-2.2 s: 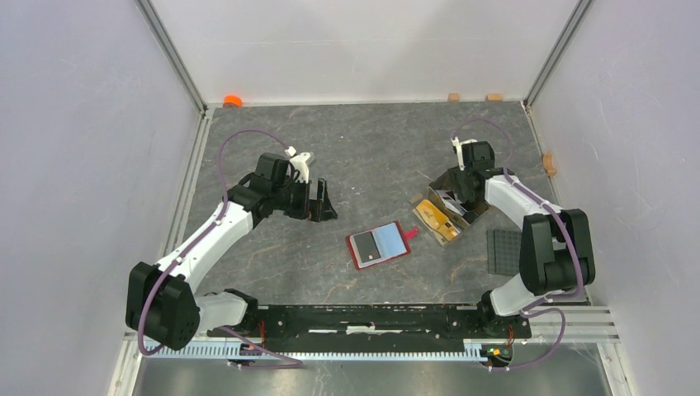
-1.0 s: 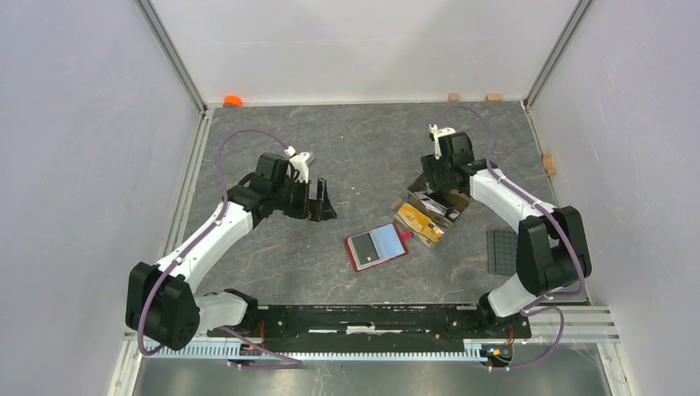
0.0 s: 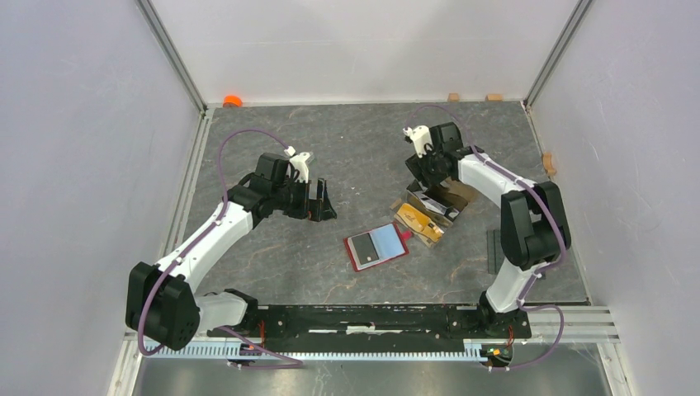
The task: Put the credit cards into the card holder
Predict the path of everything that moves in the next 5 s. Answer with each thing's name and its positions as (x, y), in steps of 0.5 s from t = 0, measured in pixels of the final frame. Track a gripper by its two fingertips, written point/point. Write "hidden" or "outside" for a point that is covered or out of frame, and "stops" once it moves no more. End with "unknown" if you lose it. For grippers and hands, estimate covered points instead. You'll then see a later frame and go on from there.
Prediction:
black credit card: hidden hidden hidden hidden (442, 182) (442, 182) (441, 182) (439, 180) (418, 170) (374, 239) (362, 268)
robot's left gripper: (312, 211)/(335, 215) (312, 211)/(335, 215) (312, 211)/(335, 215) (312, 211)/(335, 215) (312, 211)/(335, 215) (312, 211)/(335, 215) (312, 211)/(335, 215) (312, 210)/(335, 214) (326, 214)/(346, 225) (350, 232)/(361, 252) (362, 256)/(364, 263)
robot's right gripper: (420, 184)/(435, 173) (424, 184)/(434, 177) (429, 180)/(430, 179) (435, 176)/(446, 169) (451, 184)/(462, 177) (449, 186)/(458, 180) (450, 189)/(454, 187) (462, 180)/(462, 180) (417, 171)/(417, 171) (382, 248)/(382, 248) (374, 266)/(374, 266)

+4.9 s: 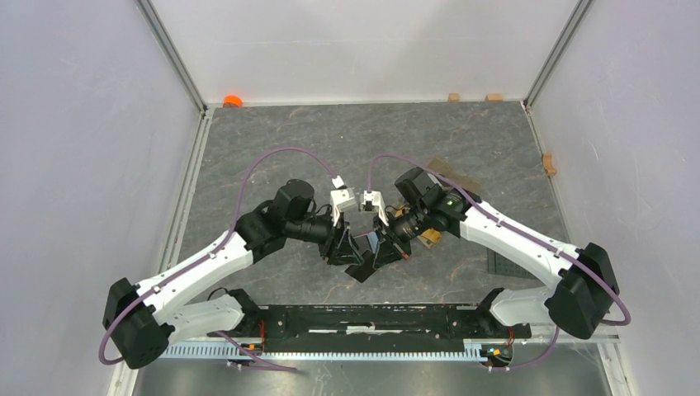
black credit card: (362, 267) (364, 271) (364, 271) (363, 268) (361, 267) (360, 267) (360, 257) (361, 244) (361, 243) (360, 246) (359, 249)
robot's left gripper: (359, 249)/(364, 261) (362, 254)/(366, 266) (364, 259)/(365, 262) (360, 261)/(363, 271) (359, 263)/(361, 274) (364, 268)/(364, 270) (361, 259)/(361, 259) (363, 241)/(363, 241) (362, 243)/(362, 243) stops
robot's right gripper: (374, 265)/(374, 265) (376, 269)/(376, 269) (375, 269)/(375, 269) (373, 266)/(373, 266) (372, 265)/(372, 265) (372, 266)/(372, 266) (389, 239)/(398, 226) (403, 238)/(412, 233) (404, 238)/(413, 234) (408, 235)/(408, 235) (409, 251)/(409, 251)

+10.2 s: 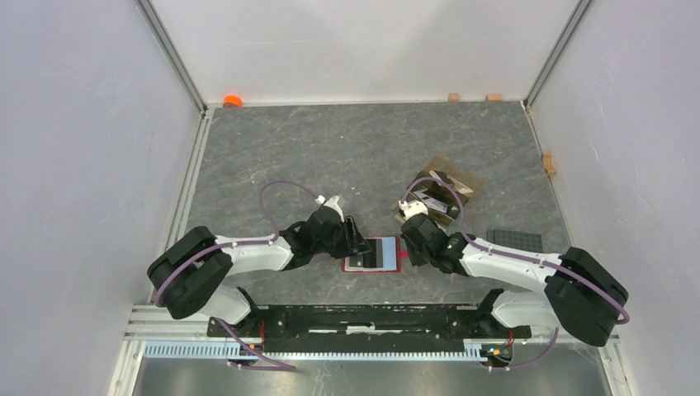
black credit card: (370, 253) (374, 253) (382, 254) (385, 255) (386, 255) (387, 255) (388, 253) (387, 249) hidden hidden hidden
robot's left gripper: (360, 250)/(370, 247) (368, 250)/(378, 248) (377, 253)/(387, 252) (371, 251)/(389, 249) (340, 255)/(362, 251) (346, 257)/(360, 255) (349, 258)/(360, 256) (351, 258)/(363, 256) (343, 257)/(359, 255) (334, 251)/(355, 247) (314, 193)/(339, 193)
robot's right gripper: (412, 252)/(412, 252) (413, 253)/(413, 253) (413, 253)/(413, 253) (411, 255)/(419, 252) (393, 260)/(401, 257) (393, 262)/(398, 261) (391, 258)/(394, 257) (378, 256)/(384, 253) (374, 254)/(382, 250) (401, 235)/(421, 229) (421, 195)/(444, 183)

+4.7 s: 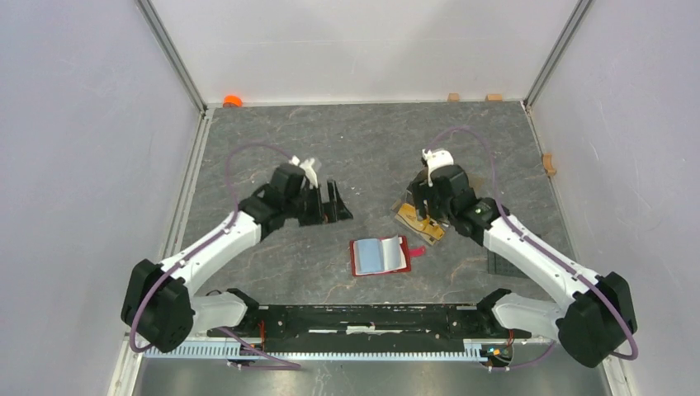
robot's left gripper: (328, 219)/(351, 216) (309, 200)/(334, 201) stops
robot's right gripper: (418, 205)/(444, 197) (417, 201)/(434, 187) (406, 207)/(420, 191) (407, 210)/(421, 196) (415, 212)/(431, 196) (420, 209)/(439, 193) (415, 215)/(431, 201) (419, 213)/(432, 203) (422, 181)/(442, 167) (419, 194)/(436, 180) (417, 196)/(433, 184)

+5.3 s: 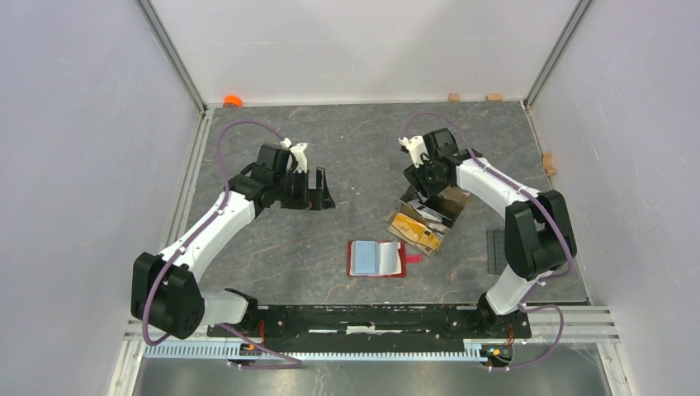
robot's right gripper: (419, 197)/(433, 187) (426, 196)/(432, 192) (432, 192)/(433, 191) (426, 200)/(448, 186) (419, 197)/(440, 182) (417, 202)/(435, 190) (416, 206)/(434, 193) (413, 202)/(430, 189) (415, 205)/(429, 193) (416, 204)/(427, 196) (417, 202)/(423, 198)

